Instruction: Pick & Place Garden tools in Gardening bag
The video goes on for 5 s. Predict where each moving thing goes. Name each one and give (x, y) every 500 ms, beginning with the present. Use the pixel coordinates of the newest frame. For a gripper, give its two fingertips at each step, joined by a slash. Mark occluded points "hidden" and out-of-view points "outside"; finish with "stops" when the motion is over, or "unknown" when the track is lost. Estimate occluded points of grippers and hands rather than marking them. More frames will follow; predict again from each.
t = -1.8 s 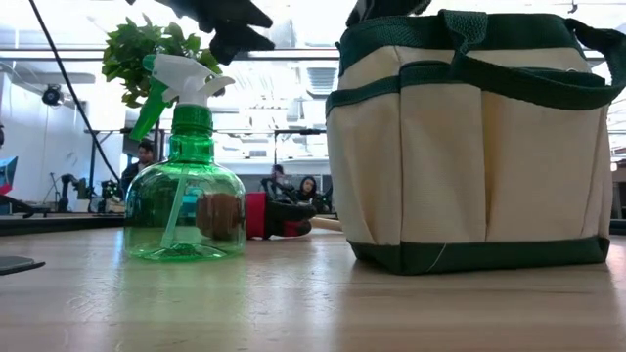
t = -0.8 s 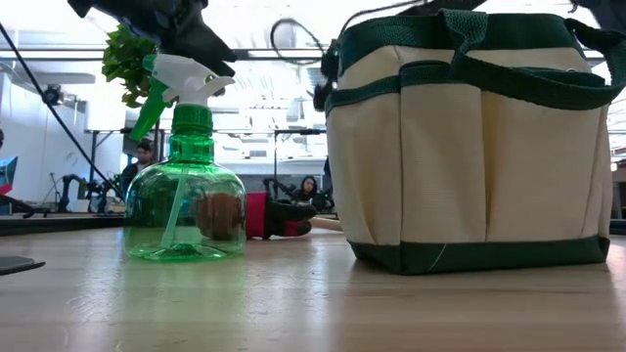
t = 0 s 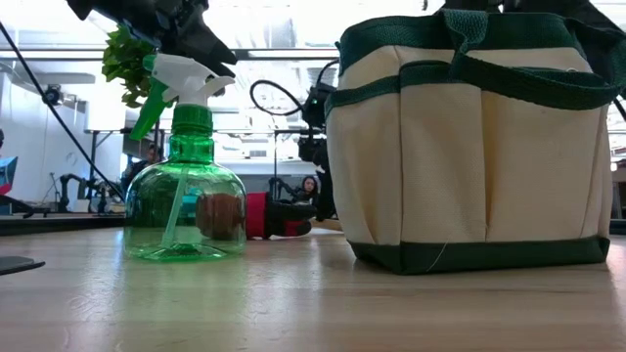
beige and green canvas gardening bag: (471, 143) (471, 143) (471, 143) (471, 143) (471, 143) (473, 143) (478, 144) (482, 143) stops
wooden-handled garden tool: (350, 227) (352, 226) hidden (378, 5) (435, 6) (403, 12) hidden hidden hidden hidden hidden
robot's left gripper: (233, 79)/(236, 64) (233, 79)/(237, 63) (233, 79)/(237, 63) (233, 78)/(238, 63) (234, 78)/(238, 64) (234, 77)/(238, 63) (235, 75)/(240, 60) (236, 74)/(241, 59) (235, 75)/(240, 61) (214, 105)/(220, 91) (162, 148)/(159, 126)
robot's right gripper: (319, 220)/(323, 222) (322, 231)/(324, 231) (329, 163)/(330, 164) outside outside (389, 45)/(385, 52) (429, 90)/(424, 98) (419, 160)/(414, 165) (431, 118)/(412, 141) outside/(401, 24) (435, 12)/(422, 34)

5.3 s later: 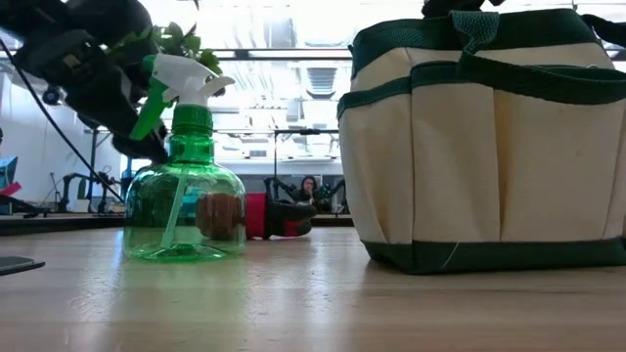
beige and green canvas gardening bag: (486, 142) (486, 142) (486, 142) (486, 142) (486, 142) (486, 142) (486, 142) (486, 142) (480, 145) (473, 150) (472, 143)
green spray bottle: (185, 166) (185, 166) (185, 166) (185, 166) (217, 116) (249, 65) (281, 15) (392, 4) (411, 4) (408, 6) (403, 14)
robot's left gripper: (168, 161)/(151, 142) (160, 153)/(131, 135) (176, 105)/(141, 75) (186, 102)/(145, 70) (201, 97)/(162, 68) (195, 86)/(187, 79) outside outside outside outside outside
robot's right gripper: (423, 19)/(416, 36) (423, 13)/(419, 28) (417, 21)/(416, 34) (417, 21)/(416, 34) (417, 21)/(416, 34) (418, 23)/(416, 34) (427, 45)/(426, 52) (430, 54)/(433, 59) stops

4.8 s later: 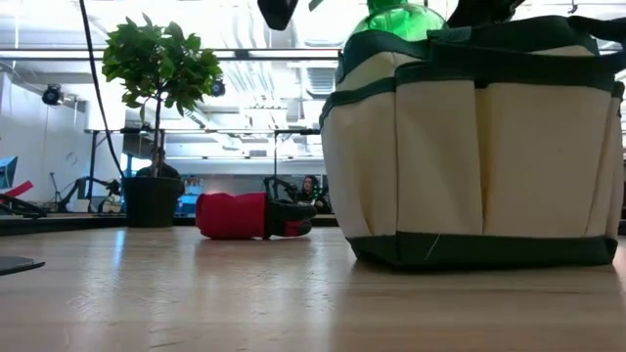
beige and green canvas gardening bag: (472, 145) (468, 140) (457, 139) (441, 140) stops
green spray bottle: (398, 20) (395, 40) (378, 70) (360, 91) (351, 104) (350, 106) (351, 110) (354, 125) (356, 142) stops
red and black gardening gloves: (254, 216) (254, 216) (254, 216) (254, 216) (254, 216) (254, 216) (254, 216) (254, 216) (259, 216) (266, 216) (267, 215)
robot's left gripper: outside outside (334, 10)/(334, 0) (319, 36)/(318, 28) (315, 39)/(309, 14) (283, 3)/outside (209, 120)/(211, 112) (206, 168)/(204, 171) (221, 184)/(217, 188) (229, 193)/(221, 197) (238, 212)/(237, 217)

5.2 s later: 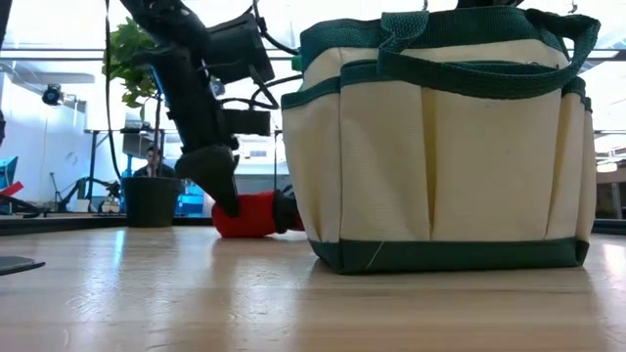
red and black gardening gloves: (267, 214) (271, 131) (323, 3) (364, 3) (389, 3) (393, 3) (407, 3) hidden (445, 5) (430, 12) hidden
robot's left gripper: (233, 209)/(233, 210) (238, 134)/(239, 134) (293, 4)/(292, 2) outside outside outside (358, 10)/outside (323, 11)/outside (319, 19)/outside stops
robot's right gripper: (431, 51)/(434, 55) (432, 55)/(435, 59) (408, 36)/(409, 43) outside outside outside outside outside outside (445, 15)/(443, 19) (463, 22)/(455, 37)

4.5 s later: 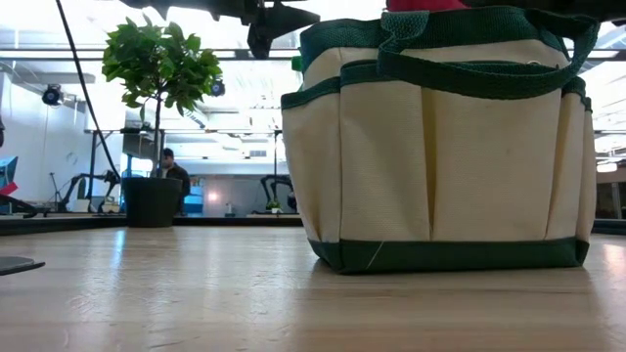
red and black gardening gloves: (430, 12) hidden hidden (446, 41) stops
robot's left gripper: (319, 19)/outside (319, 18)/outside (319, 18)/outside (319, 18)/outside (312, 8)/outside (312, 15)/outside (311, 20)/outside (306, 39)/(309, 19) (270, 76)/(270, 75) (170, 73)/(168, 61) (80, 143)/(77, 119)
robot's right gripper: (445, 15)/(443, 19) (463, 22)/(455, 37) (473, 4)/(451, 47) outside outside outside outside outside (457, 22)/(457, 22) (470, 35)/(470, 36) (471, 37)/(470, 37)

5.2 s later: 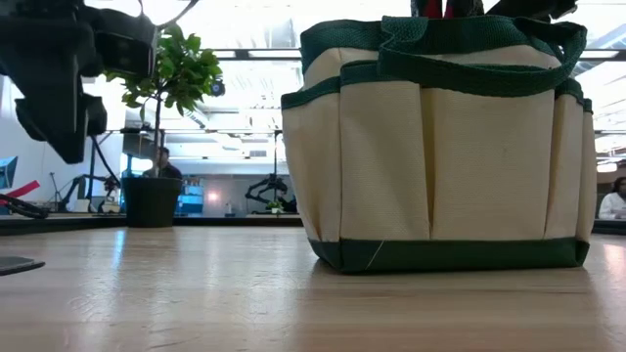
robot's left gripper: (76, 158)/(70, 132) (26, 159)/(17, 127) outside outside outside outside (145, 55)/(138, 46) outside outside outside (333, 5)/(338, 1)
robot's right gripper: (471, 35)/(471, 36) (469, 36)/(469, 37) (467, 38)/(467, 38) (466, 38)/(466, 38) (466, 38)/(466, 38) (466, 38)/(465, 38) (465, 37)/(465, 38) (464, 34)/(464, 34) (454, 4)/(454, 4) outside outside

